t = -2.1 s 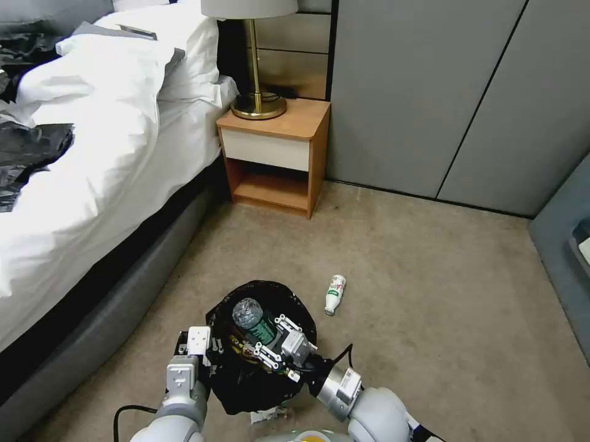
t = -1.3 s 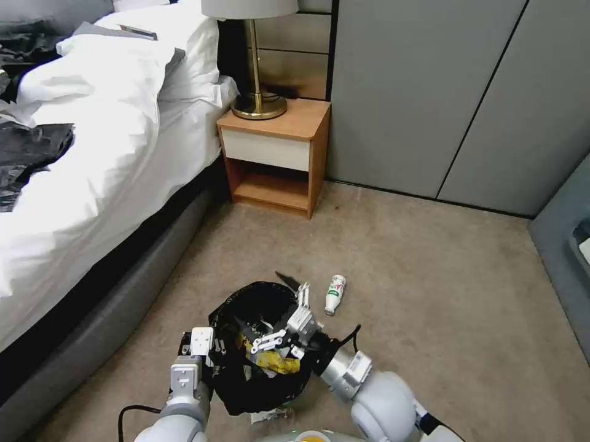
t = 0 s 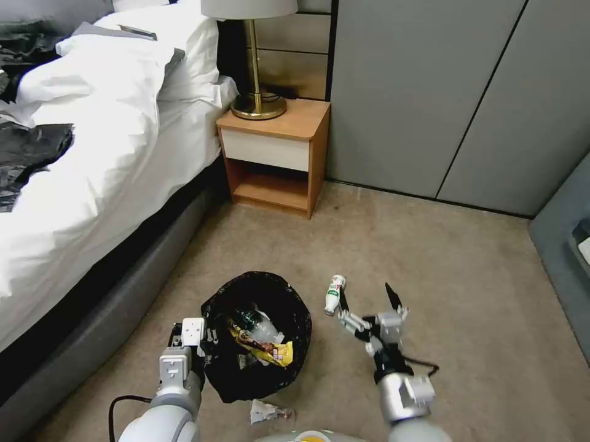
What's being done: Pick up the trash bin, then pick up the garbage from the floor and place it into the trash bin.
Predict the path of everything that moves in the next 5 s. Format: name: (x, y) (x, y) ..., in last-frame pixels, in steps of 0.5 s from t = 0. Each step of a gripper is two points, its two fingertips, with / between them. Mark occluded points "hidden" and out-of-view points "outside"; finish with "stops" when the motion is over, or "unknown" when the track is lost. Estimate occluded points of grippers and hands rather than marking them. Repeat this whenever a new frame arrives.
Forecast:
white trash bin with black liner: (256, 336) (254, 346) (250, 352) (251, 360) (258, 366) (260, 367) (261, 366) (261, 364) (263, 359) (262, 352) (263, 346)
clear plastic bottle with green label: (259, 327) (256, 336) (255, 339) (258, 342) (266, 342) (268, 342) (268, 342) (269, 341) (271, 339) hidden hidden
small white drink bottle: (335, 295) (335, 295) (332, 292) (333, 289) (333, 287) (335, 287) (334, 283) (307, 267) (267, 284) (263, 330) (262, 338)
yellow snack wrapper: (263, 346) (261, 357) (257, 360) (259, 366) (266, 369) (267, 371) (267, 371) (268, 369) (270, 366) (268, 361) (265, 353)
robot's left gripper: (209, 316)/(209, 316) (206, 327)/(207, 327) (201, 340)/(202, 340) (204, 351)/(204, 351) (208, 356)/(209, 356) (210, 355)/(211, 355) (211, 355)/(211, 355) (211, 350)/(212, 350) (215, 342)/(215, 342) (215, 334)/(215, 334) (214, 328)/(214, 328)
robot's right gripper: (385, 284)/(342, 288) (362, 267)/(330, 270) (343, 285)/(315, 289) (353, 290)/(326, 292) (351, 289)/(326, 292) (346, 290)/(330, 292) (345, 290)/(331, 292) (316, 239)/(302, 243) (254, 283)/(242, 300) (259, 323)/(250, 340) (267, 313)/(248, 345)

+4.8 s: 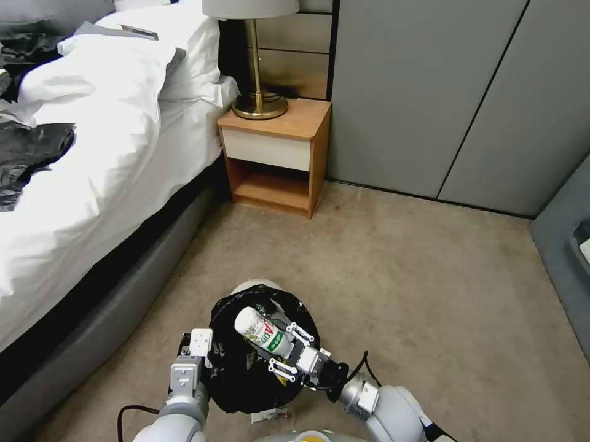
small white drink bottle: (265, 334) (259, 343) (257, 348) (253, 344) (253, 342) (253, 345) (252, 348) stops
crumpled white and clear wrapper: (271, 413) (271, 413) (271, 413) (271, 413) (272, 413) (281, 410) (309, 409) (334, 408) (339, 409) (337, 380) (336, 362)
robot's right gripper: (264, 322)/(251, 345) (274, 303)/(246, 349) (287, 261)/(250, 302) (385, 227)/(336, 238) (398, 264)/(353, 270) (396, 258)/(351, 265) (393, 259)/(348, 267) (390, 258)/(346, 267) stops

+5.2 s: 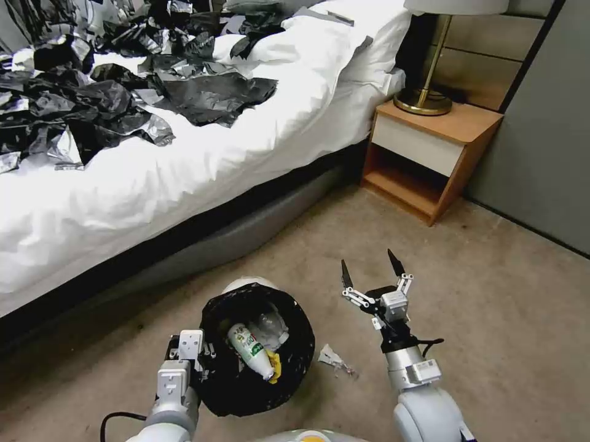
clear plastic bottle with green label: (267, 325) (267, 327) (267, 330) (267, 330) (267, 330) (267, 330) (269, 330) (271, 331) (273, 333) stops
small white drink bottle: (250, 351) (250, 353) (250, 355) (251, 355) (251, 355) (252, 355) (253, 355) (254, 356) (255, 359) stops
crumpled white and clear wrapper: (336, 361) (336, 361) (336, 361) (336, 361) (335, 360) (335, 359) (338, 357) (325, 318) (294, 314) (266, 342) (271, 337)
yellow snack wrapper: (257, 355) (257, 358) (257, 359) (257, 359) (258, 359) (258, 360) (259, 361) (261, 362) (262, 364) stops
robot's right gripper: (388, 251)/(343, 262) (346, 282)/(314, 304) (351, 340)/(329, 370) (349, 356)/(331, 388) (353, 354)/(336, 381) (346, 353)/(335, 369) (341, 362)/(341, 362) (335, 330)/(335, 330) (273, 305)/(273, 305) (266, 356)/(266, 356) (272, 334)/(267, 345)

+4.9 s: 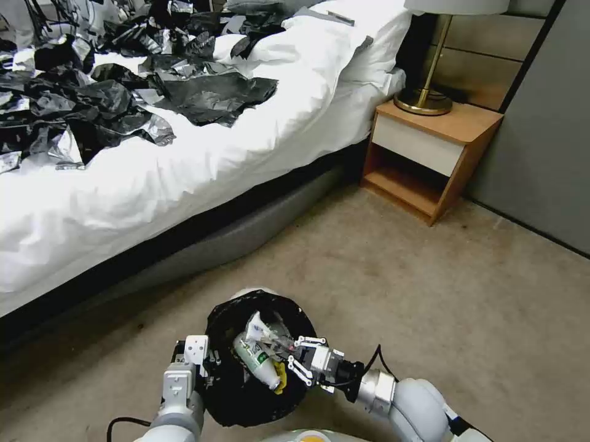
white trash bin with black liner: (260, 357) (260, 357) (260, 359) (260, 361) (258, 360) (256, 357) (255, 355) (254, 354) (253, 353) stops
clear plastic bottle with green label: (275, 335) (276, 337) (273, 340) (271, 342) (268, 341) (268, 338) (268, 336) (267, 335) (265, 334) stops
small white drink bottle: (257, 361) (258, 361) (257, 363) (256, 364) (253, 363) (252, 360) (251, 359) (250, 357) (249, 356) stops
crumpled white and clear wrapper: (269, 335) (280, 345) (281, 348) (281, 350) (279, 349) (279, 346) (279, 344) (278, 343) (277, 342) stops
yellow snack wrapper: (264, 367) (264, 367) (262, 368) (261, 370) (259, 368) (258, 366) (257, 363) (254, 361) (252, 359) (249, 358) (247, 355)
robot's left gripper: (211, 337)/(211, 337) (212, 337)/(212, 337) (214, 335)/(214, 335) (211, 341)/(211, 341) (207, 338)/(208, 338) (207, 337)/(207, 337) (205, 335)/(206, 335) (204, 334)/(204, 334) (201, 334)/(201, 334) stops
robot's right gripper: (270, 339)/(268, 344) (281, 323)/(266, 354) (292, 312)/(271, 361) (331, 248)/(293, 278) (362, 265)/(317, 282) (366, 267)/(321, 282) (372, 260)/(326, 273) (378, 255)/(332, 265) (373, 258)/(328, 269) stops

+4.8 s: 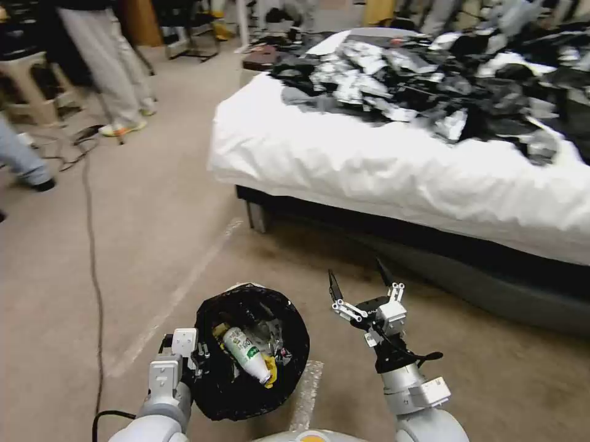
white trash bin with black liner: (251, 351) (250, 349) (249, 347) (251, 347) (253, 346) (255, 343) (259, 327) (232, 293) (192, 286) (188, 316) (203, 351)
clear plastic bottle with green label: (263, 332) (262, 330) (261, 327) (263, 327) (265, 327) (268, 324) (274, 309) (253, 273) (213, 264) (206, 296) (221, 331)
small white drink bottle: (247, 355) (246, 352) (246, 350) (247, 350) (249, 350) (251, 347) (258, 331) (237, 297) (200, 291) (194, 322) (207, 357)
crumpled white and clear wrapper: (275, 340) (274, 337) (273, 335) (275, 335) (277, 335) (279, 332) (286, 315) (265, 278) (228, 269) (222, 301) (235, 336)
yellow snack wrapper: (248, 356) (246, 353) (246, 351) (247, 352) (249, 352) (251, 349) (259, 333) (238, 298) (200, 290) (193, 320) (206, 355)
robot's left gripper: (200, 332)/(200, 332) (199, 330)/(199, 330) (198, 327)/(198, 327) (199, 328)/(199, 328) (200, 328)/(200, 328) (204, 325)/(204, 325) (210, 314)/(210, 314) (187, 280)/(187, 280) (137, 286)/(137, 286) (133, 312)/(133, 311) (157, 346)/(158, 346)

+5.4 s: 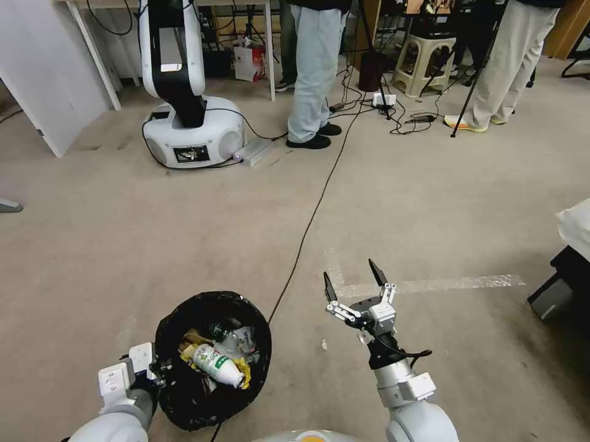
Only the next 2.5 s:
white trash bin with black liner: (213, 360) (213, 336) (200, 307) stops
clear plastic bottle with green label: (231, 338) (232, 322) (218, 303) hidden hidden hidden
small white drink bottle: (218, 366) (219, 342) (208, 304) (221, 302) stops
crumpled white and clear wrapper: (244, 343) (243, 325) (227, 297) hidden hidden hidden
yellow snack wrapper: (217, 363) (217, 342) (206, 316) (212, 313) stops
robot's left gripper: (166, 356)/(166, 356) (168, 339)/(175, 337) (149, 332)/(180, 320) (140, 332)/(182, 316) (152, 286)/(200, 282) (141, 298)/(193, 294)
robot's right gripper: (369, 261)/(326, 274) (373, 271)/(331, 284) (370, 276)/(327, 291) (365, 279)/(322, 295) (395, 252)/(349, 258) (394, 243)/(347, 248)

